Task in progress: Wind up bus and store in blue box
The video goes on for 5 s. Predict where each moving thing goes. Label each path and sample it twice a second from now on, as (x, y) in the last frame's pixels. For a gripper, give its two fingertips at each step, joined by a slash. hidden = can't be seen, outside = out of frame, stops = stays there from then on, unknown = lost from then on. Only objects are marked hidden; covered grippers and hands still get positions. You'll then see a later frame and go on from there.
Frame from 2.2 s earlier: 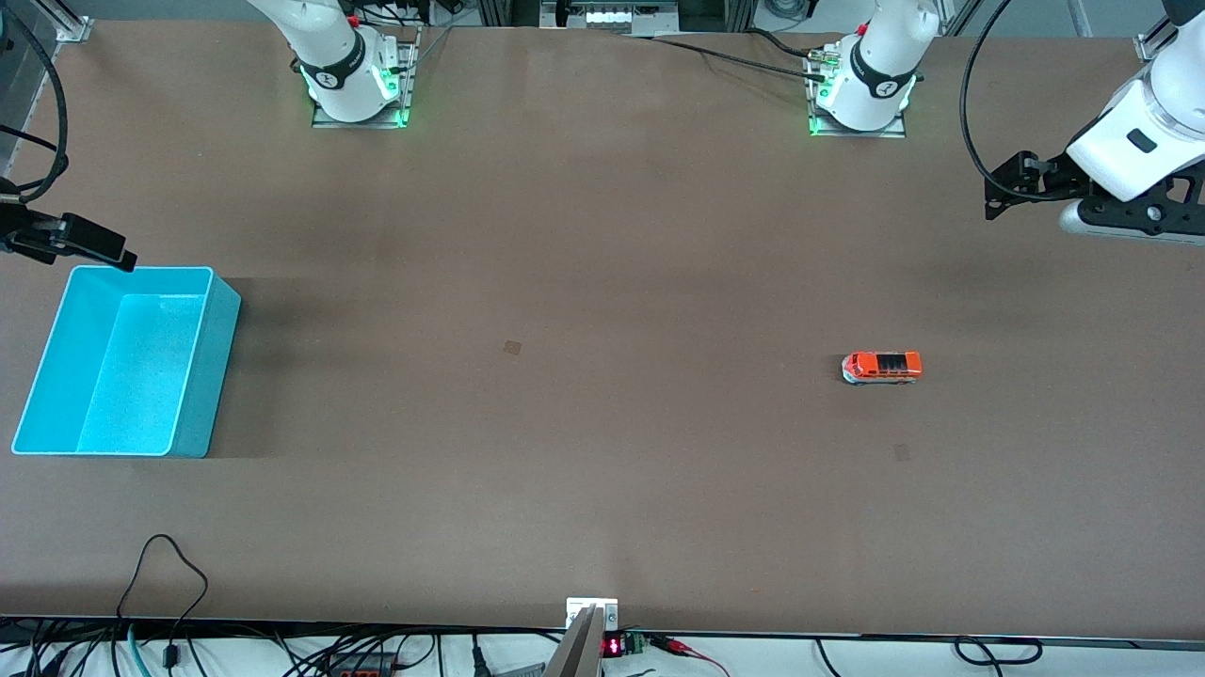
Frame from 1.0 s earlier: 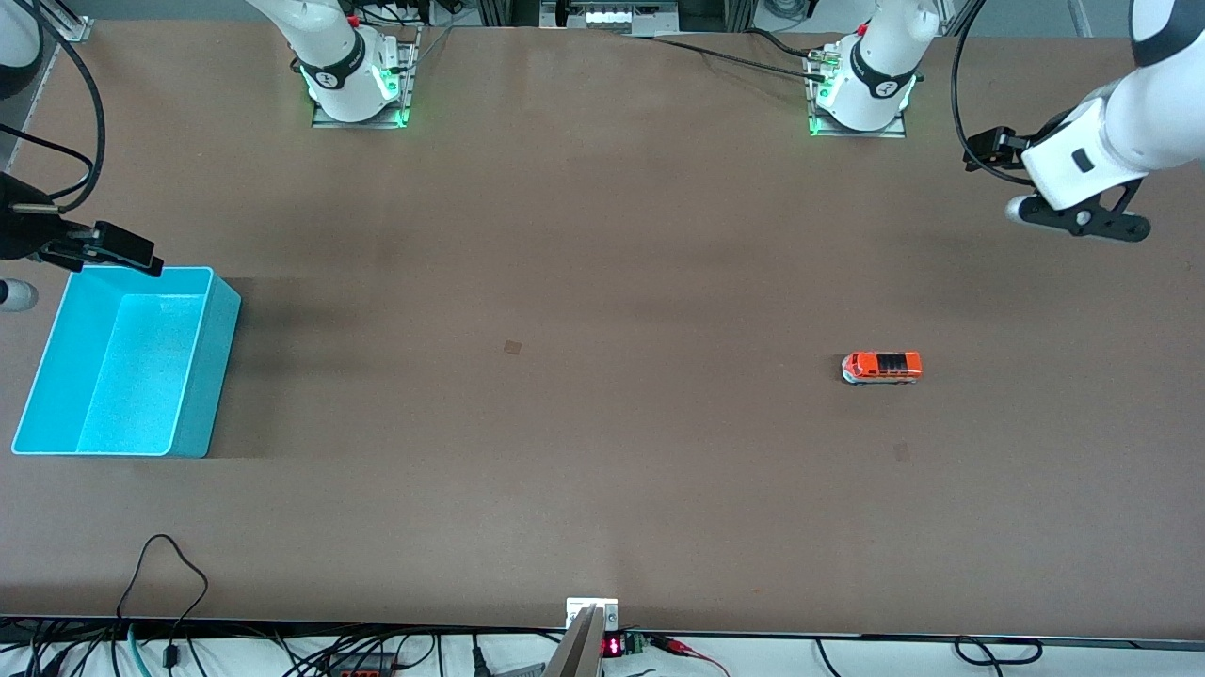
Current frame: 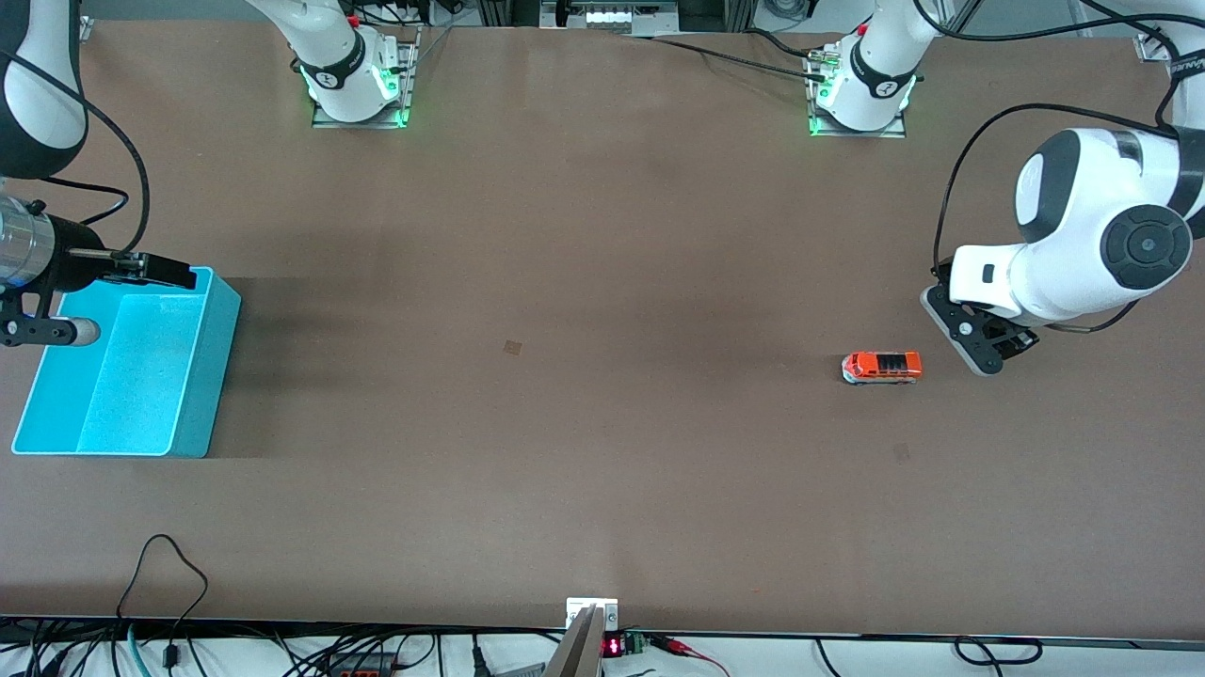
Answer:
orange toy bus: (881, 367) (881, 367) (881, 367) (881, 367) (881, 367) (881, 367) (881, 367) (885, 367) (893, 367) (902, 367) (918, 366)
robot's left gripper: (938, 291)/(976, 339) (926, 322)/(949, 374) (901, 332)/(917, 381) (882, 338)/(892, 386) (879, 345)/(886, 385) (881, 353)/(885, 379) (881, 353)/(885, 379) (881, 353)/(885, 379) (894, 353)/(899, 379) (899, 353)/(904, 379) (918, 351)/(924, 377)

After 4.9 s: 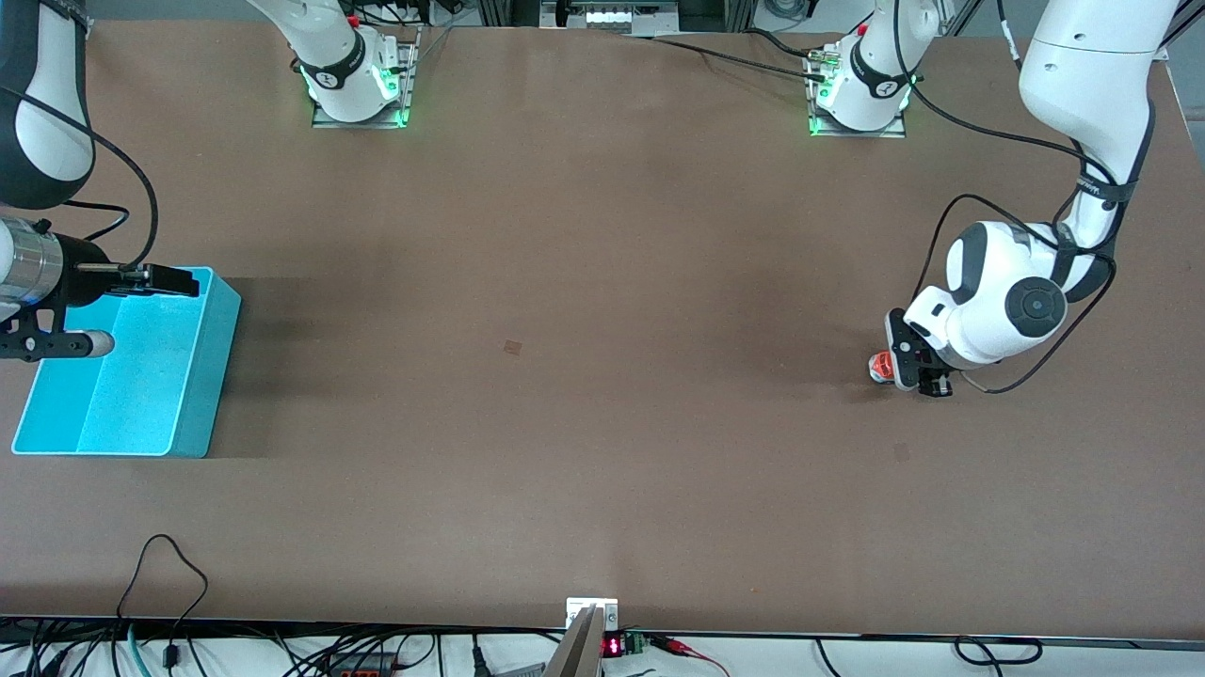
orange toy bus: (907, 367) (943, 365) (964, 361) (972, 360) (947, 360) (854, 365) (727, 372) (522, 385) (328, 397) (250, 402) (250, 402)
robot's left gripper: (908, 352)/(913, 378) (942, 349)/(948, 375) (968, 346)/(974, 372) (971, 345)/(977, 371) (970, 337)/(979, 376) (973, 325)/(985, 374) (985, 312)/(1004, 363) (977, 297)/(1007, 349) (988, 265)/(1043, 310) (990, 251)/(1060, 280) (1006, 262)/(1081, 272)

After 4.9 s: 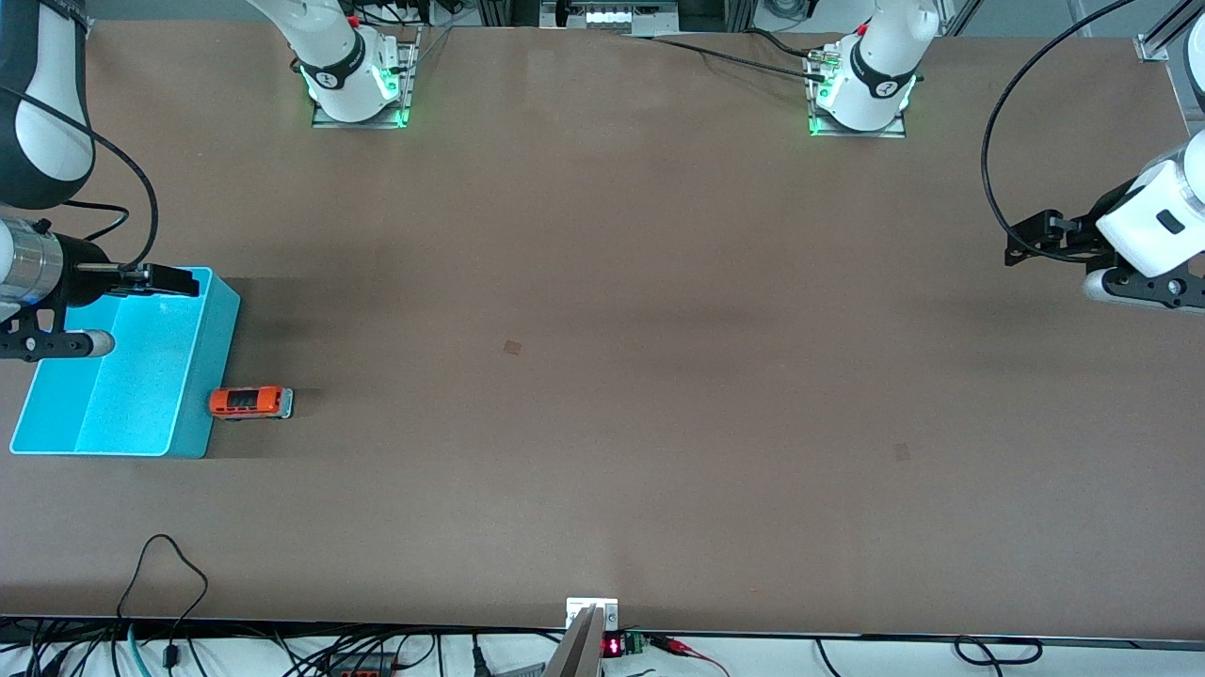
robot's left gripper: (1010, 258)/(1083, 268) (997, 249)/(1071, 258) (980, 239)/(1053, 250) (962, 230)/(1036, 244) (957, 223)/(1031, 238) (963, 218)/(1038, 232) (965, 216)/(1040, 229) (966, 215)/(1041, 228) (967, 217)/(1042, 230) stops
robot's right gripper: (128, 289)/(193, 289) (147, 312)/(209, 303) (184, 381)/(230, 339) (216, 418)/(241, 366) (229, 416)/(246, 366) (232, 417)/(251, 367) (237, 416)/(255, 368) (247, 421)/(264, 374) (256, 413)/(266, 386) (276, 419)/(291, 393) (243, 411)/(272, 390)

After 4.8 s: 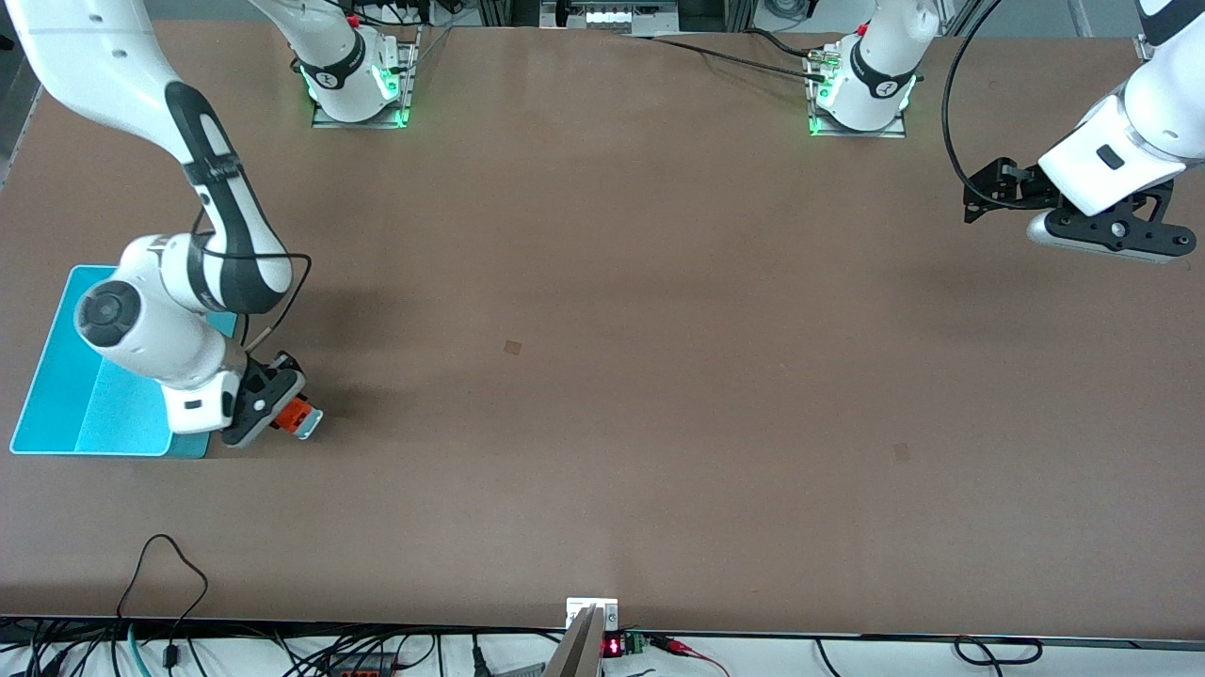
orange toy bus: (284, 408) (187, 379) (126, 359) (126, 355) (133, 354) (149, 354) stops
robot's right gripper: (275, 423)/(298, 398) (179, 392)/(213, 380) (113, 364)/(147, 361) (133, 368)/(164, 370) (129, 359)/(158, 362) (136, 358)/(170, 362) (110, 361)/(161, 366) (43, 334)/(102, 337) (5, 274)/(77, 267) (28, 240)/(99, 244) (35, 236)/(110, 239)

